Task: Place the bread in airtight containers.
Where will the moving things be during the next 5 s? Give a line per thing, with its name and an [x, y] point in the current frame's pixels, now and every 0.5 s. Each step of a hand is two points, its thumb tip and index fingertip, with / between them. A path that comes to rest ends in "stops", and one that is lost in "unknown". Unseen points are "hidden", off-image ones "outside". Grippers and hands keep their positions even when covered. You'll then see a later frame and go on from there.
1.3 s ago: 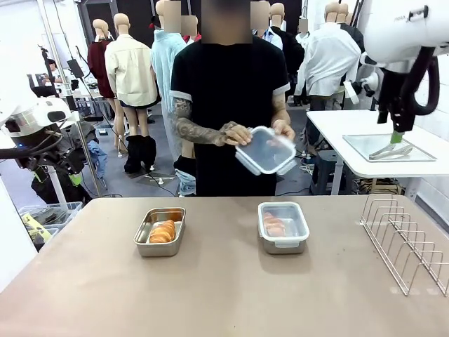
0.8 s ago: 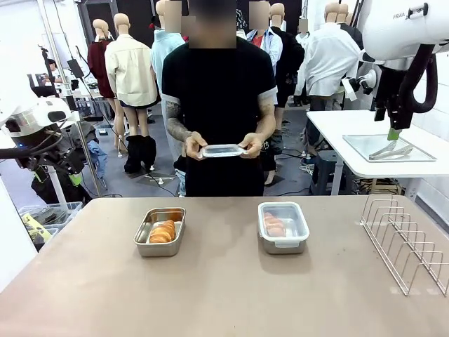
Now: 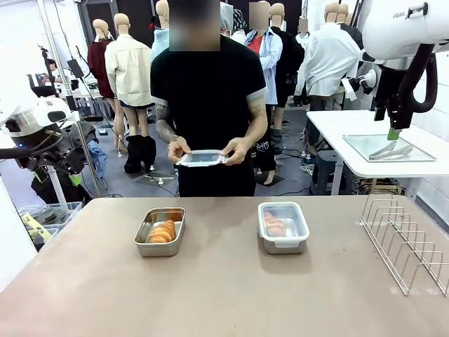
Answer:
clear plastic snap-lock lid: [202, 158] [177, 171] [170, 193] [163, 215] [160, 224] stops
human hand on the left: [190, 152]/[182, 159] [168, 167]/[156, 171] [159, 187]/[146, 190] [150, 207]/[136, 210] [147, 216]/[133, 221] [146, 217]/[136, 225] [153, 212]/[144, 223] [166, 204]/[154, 219] [172, 202]/[162, 209] [175, 201]/[167, 207] [179, 199]/[172, 206]
human hand on the right: [222, 153]/[225, 163] [197, 168]/[201, 176] [189, 190]/[198, 198] [181, 211]/[194, 220] [177, 220]/[190, 231] [178, 221]/[186, 234] [167, 228]/[173, 243] [148, 239]/[155, 255] [161, 217]/[166, 240] [195, 211]/[201, 229] [230, 205]/[235, 218]

